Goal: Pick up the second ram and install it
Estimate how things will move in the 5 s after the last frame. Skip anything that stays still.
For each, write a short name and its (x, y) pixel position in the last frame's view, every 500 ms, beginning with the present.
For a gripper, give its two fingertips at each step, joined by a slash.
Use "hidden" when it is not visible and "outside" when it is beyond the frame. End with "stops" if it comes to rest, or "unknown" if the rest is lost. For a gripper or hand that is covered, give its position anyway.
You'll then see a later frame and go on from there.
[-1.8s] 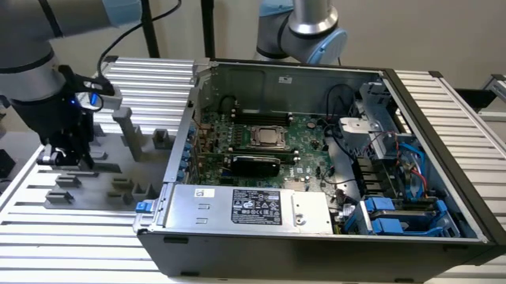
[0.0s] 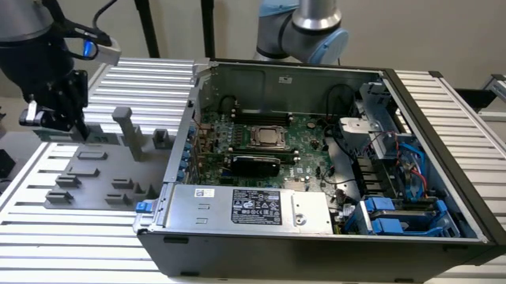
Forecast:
green RAM stick: (77, 137) (85, 127) (93, 117) (102, 106) (111, 95) (126, 89) (141, 86) (158, 87) (174, 87) (191, 89) (208, 91)
gripper: (83, 137)/(83, 137) (89, 128)/(89, 128) (98, 117)/(98, 117) (108, 106)/(108, 106) (119, 94)/(119, 94) (132, 88)/(132, 88) (148, 87)/(148, 87) (165, 88)/(165, 88) (181, 88)/(181, 88) (198, 89)/(198, 89) (215, 92)/(215, 92)

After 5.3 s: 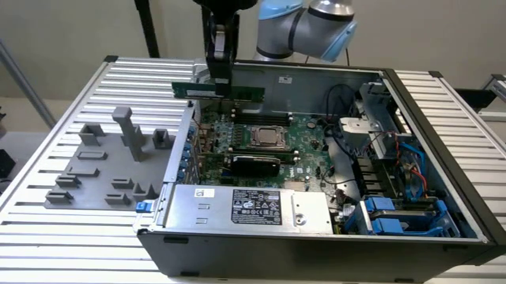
green RAM stick: (218, 92) (234, 94) (248, 95) (260, 95) (266, 95) (267, 94) (267, 95) (266, 96) stops
gripper: (225, 93)/(225, 93) (240, 95)/(240, 95) (255, 96)/(255, 96) (266, 97)/(266, 97) (271, 96)/(271, 96) stops

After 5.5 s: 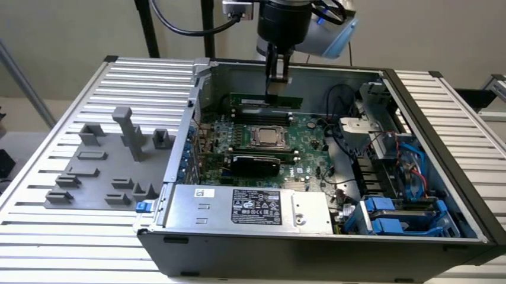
green RAM stick: (266, 101) (265, 105) (265, 109) (265, 113) (266, 117) (267, 121) (267, 125) (267, 129) (267, 133) (266, 136) (266, 139)
gripper: (270, 102)/(270, 102) (270, 106)/(270, 106) (269, 110)/(269, 110) (269, 114)/(269, 114) (271, 118)/(271, 118) (272, 122)/(272, 122) (272, 126)/(272, 126) (271, 130)/(271, 130) (271, 133)/(271, 133) (270, 137)/(270, 137) (269, 144)/(269, 144)

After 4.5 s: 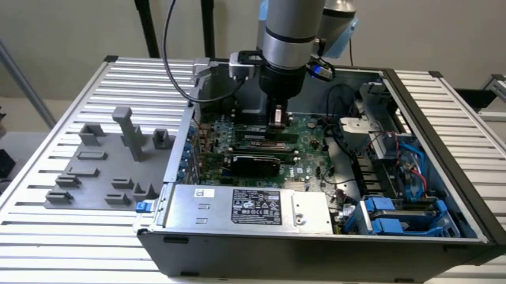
green RAM stick: (266, 136) (266, 139) (265, 141) (265, 144) stops

